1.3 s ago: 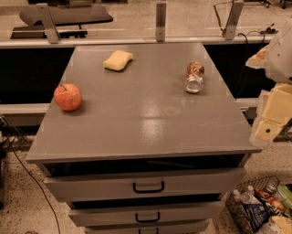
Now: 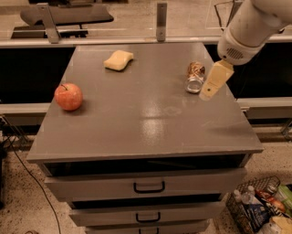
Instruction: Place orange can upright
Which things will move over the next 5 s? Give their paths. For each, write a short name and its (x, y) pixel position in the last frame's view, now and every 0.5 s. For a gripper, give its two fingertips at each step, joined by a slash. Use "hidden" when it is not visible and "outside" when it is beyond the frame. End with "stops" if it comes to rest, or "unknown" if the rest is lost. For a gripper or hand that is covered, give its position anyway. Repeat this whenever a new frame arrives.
orange soda can: (194, 78) (194, 78) (194, 78) (194, 78) (194, 78) (198, 77) (197, 76) (193, 70) (188, 65) (184, 65) (182, 66)
robot gripper: (203, 97)/(224, 56) (197, 81)/(227, 52) (190, 70)/(231, 53) (182, 66)/(231, 57) (176, 69)/(227, 64) (183, 72)/(217, 68) (185, 71)/(206, 69) (181, 63)/(200, 59) (175, 57)/(192, 51) (170, 57)/(185, 48) (168, 58)/(180, 46)

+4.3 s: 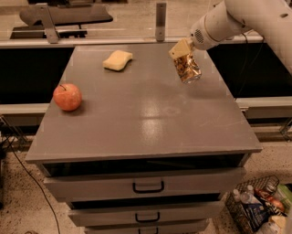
orange soda can: (185, 64) (183, 65) (182, 66) (181, 67) (179, 68) (177, 70) (175, 73) (175, 80) (177, 84) (179, 86) (181, 87)
robot gripper: (171, 56)/(186, 49) (169, 58)/(181, 47) (167, 59)/(178, 45) (166, 61)/(177, 44) (165, 62)/(176, 44) (166, 65)/(176, 46) (165, 69)/(175, 48) (167, 76)/(176, 57) (170, 81)/(179, 61) (173, 88)/(185, 62) (178, 103)/(198, 57)

